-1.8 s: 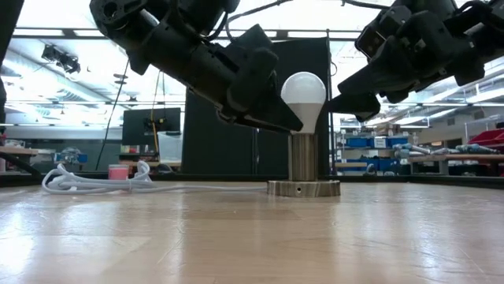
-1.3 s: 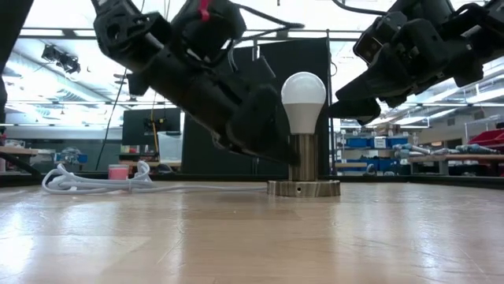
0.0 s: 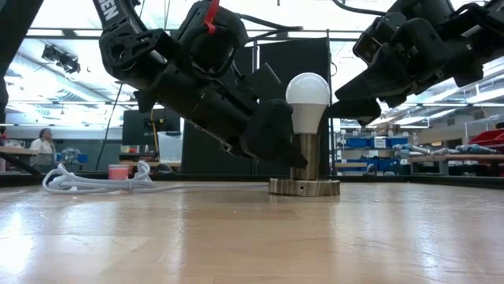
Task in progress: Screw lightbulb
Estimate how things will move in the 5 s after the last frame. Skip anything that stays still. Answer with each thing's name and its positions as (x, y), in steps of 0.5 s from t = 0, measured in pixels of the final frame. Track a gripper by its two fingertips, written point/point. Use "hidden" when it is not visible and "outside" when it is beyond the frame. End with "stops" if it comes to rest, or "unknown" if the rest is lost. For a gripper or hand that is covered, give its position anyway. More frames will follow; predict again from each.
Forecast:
robot's left gripper: (295, 157)/(307, 159) (293, 159)/(309, 160) (294, 153)/(313, 153) (295, 151)/(313, 151) (302, 144)/(313, 144) stops
robot's right gripper: (337, 96)/(325, 113) (337, 96)/(325, 114) (336, 97)/(324, 114) (336, 97)/(324, 114) (335, 98)/(324, 114) (332, 111)/(325, 124) (336, 124)/(329, 129) (338, 102)/(328, 109) (319, 117)/(310, 116) (304, 114)/(295, 112) (299, 115)/(293, 112)

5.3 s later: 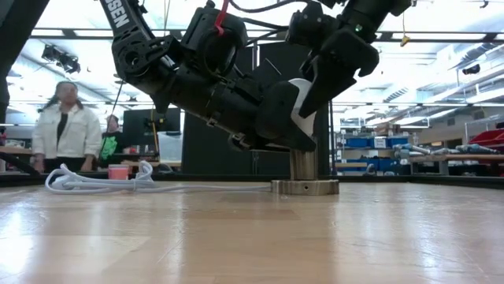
white light bulb: (300, 106) (302, 106) (299, 105) (291, 106) (289, 107) (291, 107) (293, 106) (295, 104) (297, 101) (301, 95) (307, 95)
robot's right gripper: (305, 116)/(298, 116) (306, 114)/(299, 121) (297, 113)/(305, 118) (292, 127)/(302, 131) (302, 129)/(305, 130) (323, 126)/(314, 128) (311, 118)/(293, 124) (300, 111)/(283, 117) (289, 112)/(277, 116) (302, 111)/(294, 116) (298, 111)/(290, 115)

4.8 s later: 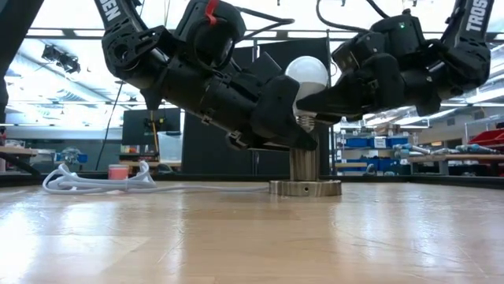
white light bulb: (306, 89) (307, 103) (301, 104) (295, 104) (298, 104) (305, 102) (304, 102) (295, 102) (297, 101) (302, 99) (307, 96)
robot's right gripper: (297, 106)/(290, 111) (297, 127)/(291, 129) (287, 133)/(284, 138) (288, 133)/(290, 137) (299, 127)/(297, 134) (322, 118)/(315, 125) (326, 114)/(317, 124) (332, 100)/(320, 115) (324, 116)/(313, 119) (332, 123)/(304, 125) (333, 99)/(298, 100)

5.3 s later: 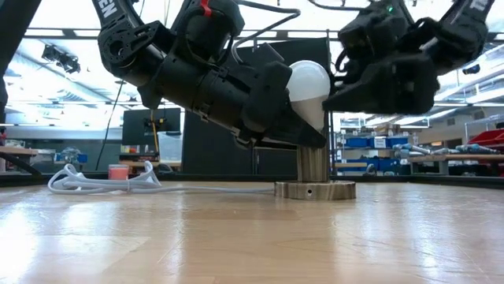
white light bulb: (309, 94) (309, 94) (308, 93) (307, 92) (307, 95) (308, 98) (305, 98) (298, 99) (298, 102) stops
brushed metal lamp base: (314, 167) (314, 167) (314, 167) (314, 167) (311, 167) (307, 167) (304, 165) (303, 163) (302, 166) stops
robot's left gripper: (313, 147)/(324, 143) (313, 147)/(324, 143) (313, 146)/(325, 141) (313, 146)/(325, 141) (309, 144)/(322, 141) (303, 144)/(317, 141) (300, 140)/(316, 136) (298, 139)/(314, 135) (298, 141)/(314, 137) stops
robot's right gripper: (324, 106)/(291, 104) (310, 99)/(283, 96) (303, 102)/(281, 100) (305, 104)/(287, 104) (306, 112)/(292, 118) (306, 122)/(296, 128) (299, 121)/(298, 130) (294, 120)/(300, 128) (309, 126)/(308, 132) (320, 115)/(311, 125) (329, 113)/(316, 125)

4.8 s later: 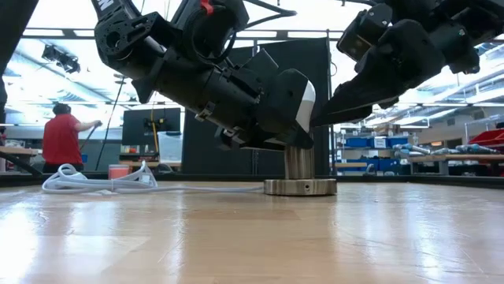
robot's right gripper: (326, 110)/(314, 123) (319, 114)/(311, 124) (322, 123)/(311, 133) (334, 120)/(320, 134) (344, 101)/(334, 115) (342, 103)/(336, 115) (334, 95)/(330, 106) (326, 95)/(323, 108) (298, 112)/(292, 124) (285, 104)/(280, 116) (289, 113)/(285, 119)

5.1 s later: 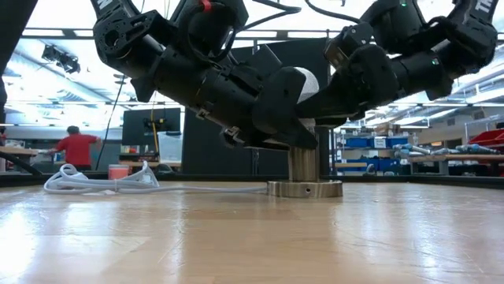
white light bulb: (299, 97) (293, 100) (287, 103) (299, 99) (303, 99) (303, 100) (296, 99) (296, 99) (298, 99) stops
robot's left gripper: (300, 146)/(315, 143) (296, 141)/(312, 137) (296, 143)/(311, 140) (295, 144)/(311, 141) (295, 144)/(310, 141) (295, 144)/(310, 141) (296, 145)/(313, 142) (294, 141)/(319, 138) (274, 120)/(298, 118) (281, 114)/(303, 114) (274, 113)/(293, 117)
robot's right gripper: (292, 114)/(288, 120) (294, 122)/(291, 129) (289, 125)/(285, 133) (313, 112)/(305, 125) (325, 122)/(315, 133) (321, 107)/(313, 116) (316, 116)/(311, 123) (320, 119)/(313, 126) (322, 118)/(316, 125) (324, 110)/(316, 120) (325, 109)/(316, 120)

